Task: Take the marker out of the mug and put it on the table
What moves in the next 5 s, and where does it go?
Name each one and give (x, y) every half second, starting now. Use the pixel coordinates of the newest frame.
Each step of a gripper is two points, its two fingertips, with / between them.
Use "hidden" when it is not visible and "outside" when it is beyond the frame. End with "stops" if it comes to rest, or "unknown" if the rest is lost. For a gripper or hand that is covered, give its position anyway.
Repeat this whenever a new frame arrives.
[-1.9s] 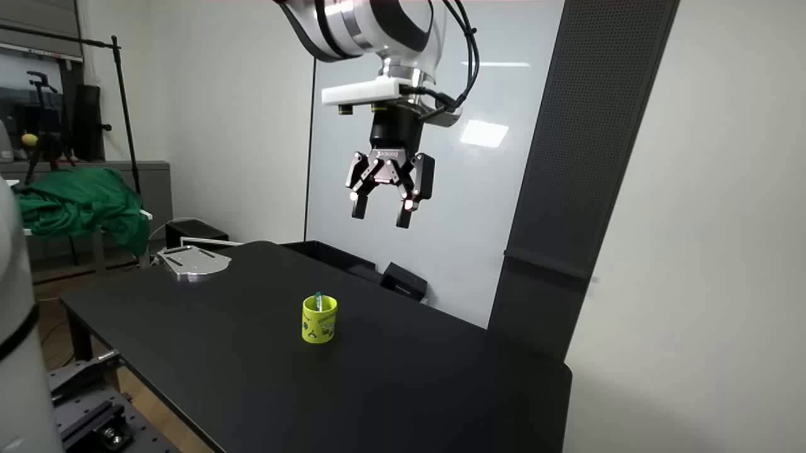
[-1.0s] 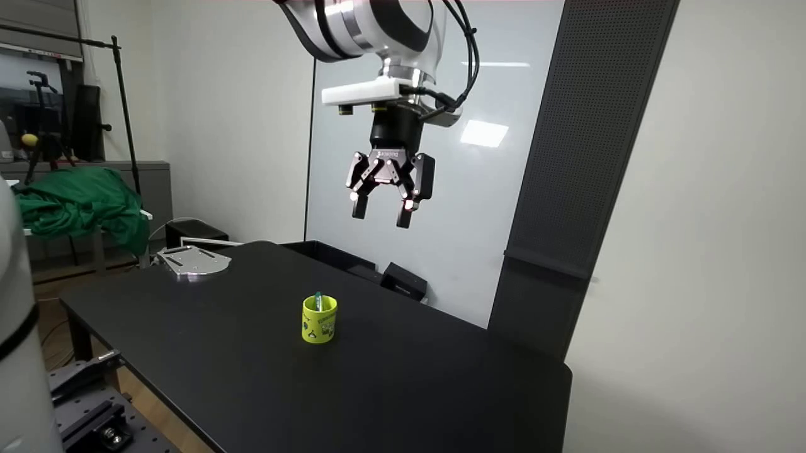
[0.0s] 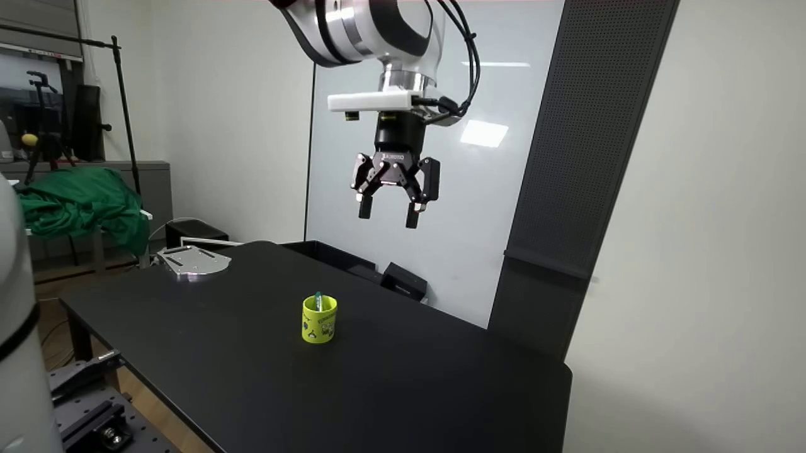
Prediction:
gripper: (410, 227)/(367, 218) (405, 219)/(363, 211) (373, 215)/(332, 210) (349, 225)/(309, 223) (340, 233)/(301, 233) (340, 234)/(301, 234) (339, 234)/(301, 234) (340, 241)/(304, 241) (340, 244)/(307, 247) (336, 264)/(304, 266) (333, 280)/(301, 282)

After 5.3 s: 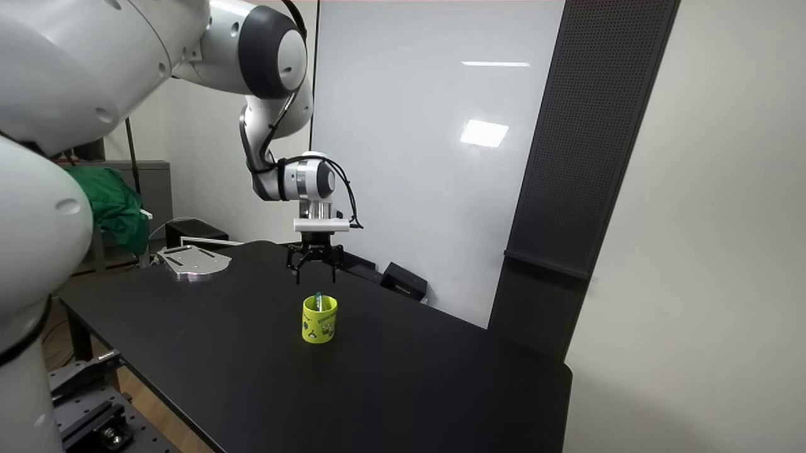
green marker: (320, 316) (320, 316) (320, 316) (320, 316) (320, 316) (320, 316) (318, 315) (318, 310) (314, 297) (301, 294) (290, 304)
yellow-green patterned mug: (319, 320) (319, 320) (319, 320) (319, 320) (319, 320) (319, 320) (319, 320) (319, 320) (318, 320) (313, 322) (301, 327)
gripper: (332, 282)/(300, 284) (332, 282)/(300, 284) (330, 282)/(298, 283) (330, 282)/(298, 284) (329, 287)/(297, 288) (325, 294)/(299, 294) (317, 297)/(308, 297) (319, 293)/(311, 293) (317, 280)/(308, 280) (301, 273)/(292, 273) (289, 289)/(280, 289)

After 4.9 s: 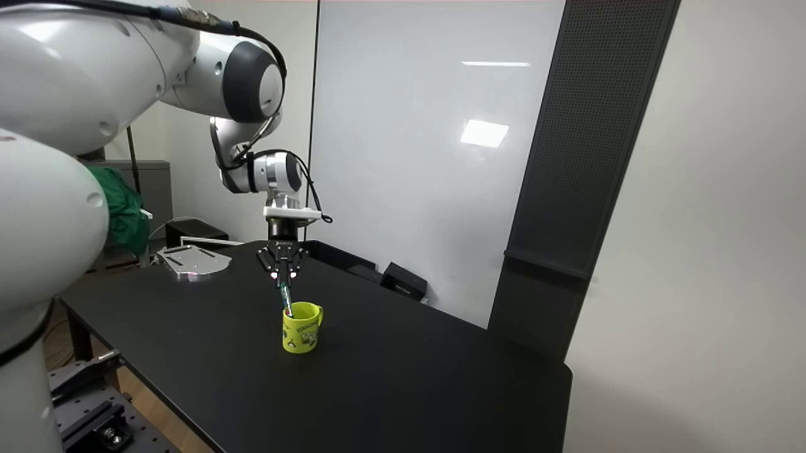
green marker: (288, 306) (303, 291) (314, 282) (322, 292) (324, 321) (321, 358) (315, 377) (308, 388) (305, 389) stops
gripper: (288, 288)/(279, 288) (304, 277)/(295, 279) (313, 265)/(304, 266) (323, 274)/(314, 275) (329, 299)/(320, 300) (325, 332)/(315, 333) (316, 363)/(306, 363) (313, 367)/(302, 368) (319, 368)/(293, 370) (332, 339)/(294, 339) (335, 304)/(297, 304)

